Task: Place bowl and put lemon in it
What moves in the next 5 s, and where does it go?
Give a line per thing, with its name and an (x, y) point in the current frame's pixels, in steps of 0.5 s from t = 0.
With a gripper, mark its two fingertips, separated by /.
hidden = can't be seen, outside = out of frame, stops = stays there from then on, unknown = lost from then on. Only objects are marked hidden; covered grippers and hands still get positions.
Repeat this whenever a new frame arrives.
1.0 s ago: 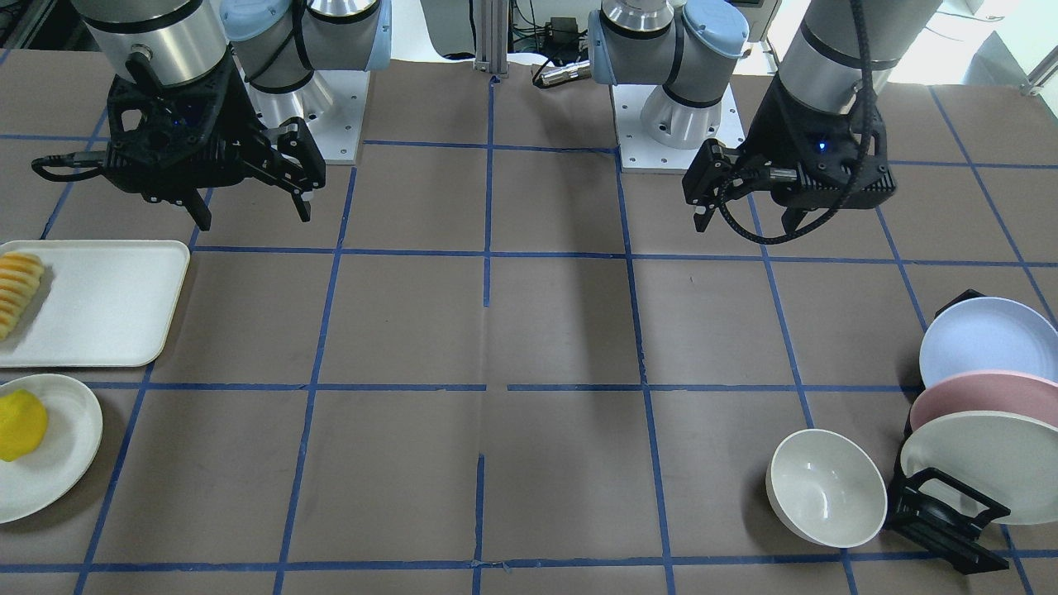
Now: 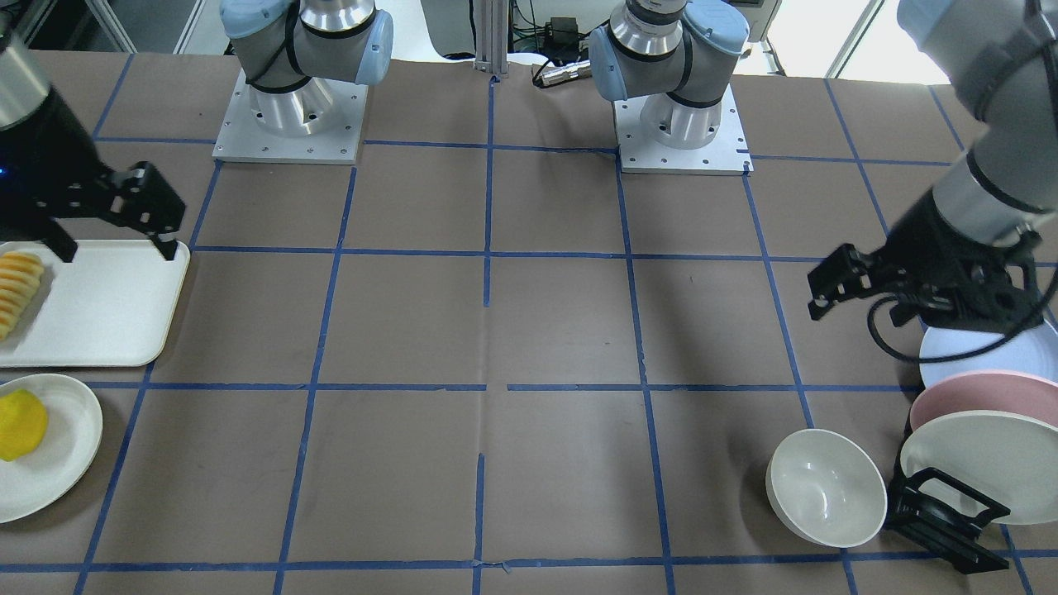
white bowl: (827, 488) (827, 488) (827, 488) (827, 488) (825, 488) (811, 488) (732, 476) (547, 420) (516, 406) (500, 397) (484, 388)
yellow lemon: (18, 425) (18, 425) (18, 425) (18, 425) (18, 425) (15, 424) (0, 416) hidden hidden hidden (236, 276)
robot's left gripper: (885, 319)/(810, 313) (906, 448)/(839, 440) (897, 486)/(834, 476) (886, 486)/(825, 479) (866, 487)/(829, 484) (858, 494)/(858, 494) (779, 482)/(779, 482) (590, 429)/(590, 429) (533, 392)/(533, 392) (545, 396)/(521, 392) (657, 375)/(589, 365)
robot's right gripper: (176, 255)/(83, 257) (39, 309)/outside outside (22, 411)/outside (43, 424)/outside (53, 431)/outside (30, 421)/outside outside outside (66, 263)/(7, 264) (257, 274)/(201, 280)

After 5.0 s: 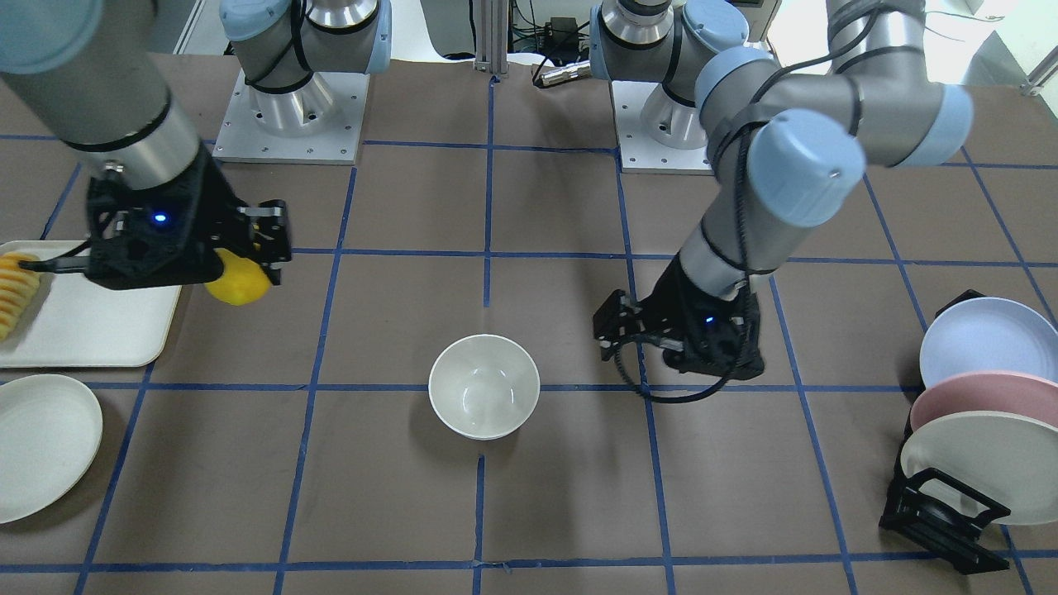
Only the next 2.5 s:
yellow lemon: (236, 276) (326, 320) (416, 363) (481, 395) stops
robot's left gripper: (671, 368)/(602, 357) (780, 254)/(703, 244) (765, 234)/(684, 226) (782, 227)/(701, 221) stops
robot's right gripper: (273, 277)/(218, 283) (447, 324)/(398, 329) (498, 375)/(456, 377) (503, 394)/(464, 396) (509, 387)/(450, 390) (440, 268)/(360, 267)

